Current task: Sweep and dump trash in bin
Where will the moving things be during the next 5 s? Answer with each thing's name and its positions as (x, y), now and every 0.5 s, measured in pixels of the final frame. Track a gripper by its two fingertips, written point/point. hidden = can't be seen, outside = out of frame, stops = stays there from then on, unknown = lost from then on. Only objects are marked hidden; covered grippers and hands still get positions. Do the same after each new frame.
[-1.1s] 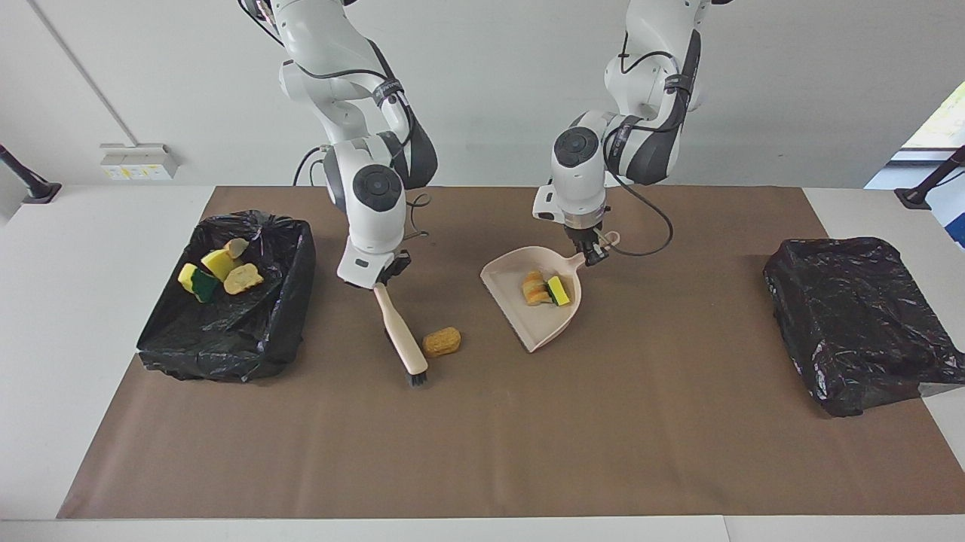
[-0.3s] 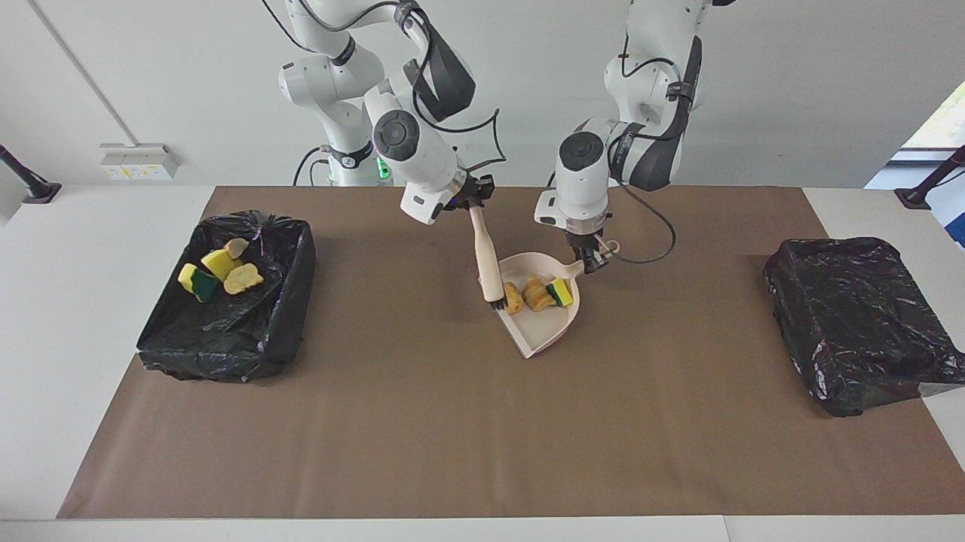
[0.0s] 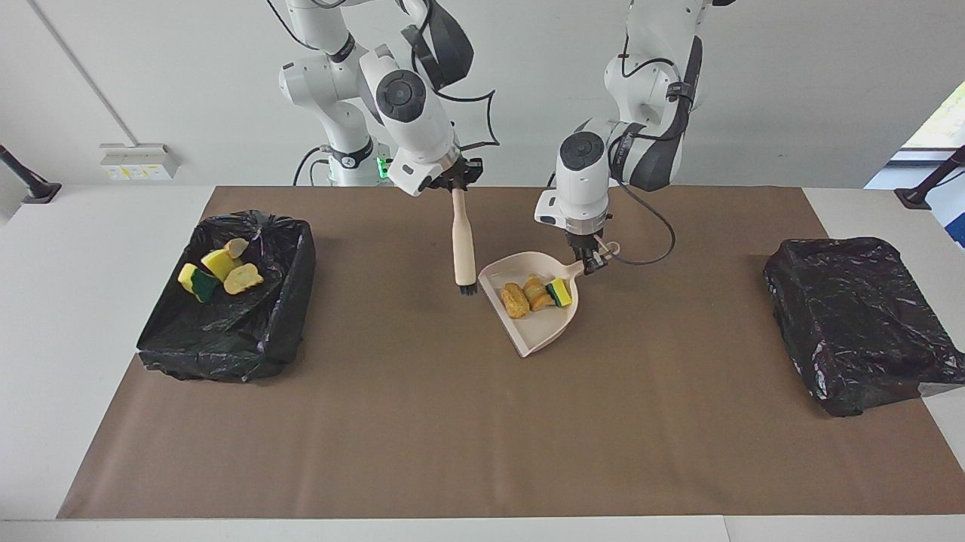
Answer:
wooden-handled brush: (463, 241) (461, 211) (460, 208) (491, 228) (512, 236) (517, 236) (517, 233) stops
pink dustpan: (532, 300) (533, 298) (568, 301) (678, 276) (798, 261) (882, 272) (927, 282) (938, 278) (902, 275) (785, 298) (655, 324)
orange-brown bread piece: (514, 300) (511, 298) (547, 301) (654, 273) (773, 256) (851, 267) (867, 290) (836, 311) (831, 315) hidden (831, 315)
golden pastry piece: (537, 294) (537, 292) (573, 295) (680, 270) (798, 255) (881, 265) (894, 282) (850, 293) (837, 294) hidden (837, 294)
yellow-green sponge: (558, 292) (558, 292) (597, 295) (707, 270) (829, 256) (912, 266) (925, 284) (882, 298) (870, 298) hidden (870, 298)
robot's left gripper: (581, 264)/(588, 273) (582, 265)/(589, 275) (620, 265)/(628, 275) (726, 237)/(736, 248) (862, 221)/(877, 231) outside outside outside outside (839, 252)/(851, 265) (676, 269)/(690, 277)
robot's right gripper: (454, 190)/(465, 188) (452, 166)/(462, 164) (450, 163)/(461, 162) (481, 188)/(492, 187) (505, 195)/(515, 194) (510, 200)/(519, 199) (506, 197)/(528, 196) (491, 212)/(529, 210) (444, 236)/(486, 238) (341, 248)/(387, 251) (236, 198)/(288, 201)

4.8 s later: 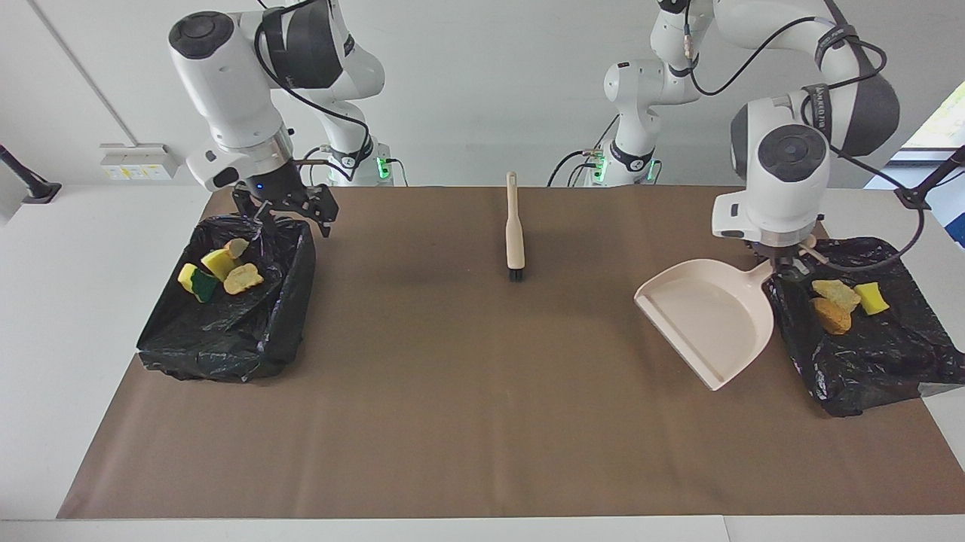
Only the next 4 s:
pink dustpan: (712, 316) (594, 333) (559, 356) (533, 381) stops
robot's left gripper: (755, 265)/(768, 276) (614, 270)/(629, 276) (543, 300)/(558, 301) (519, 322)/(533, 322) (511, 327)/(536, 326) (565, 280)/(611, 277) (657, 186)/(706, 189) (725, 146)/(779, 149) (732, 152)/(788, 155)
robot's right gripper: (276, 231)/(325, 233) (206, 164)/(259, 168) (209, 159)/(261, 164) (208, 161)/(261, 164) (202, 164)/(257, 165) stops

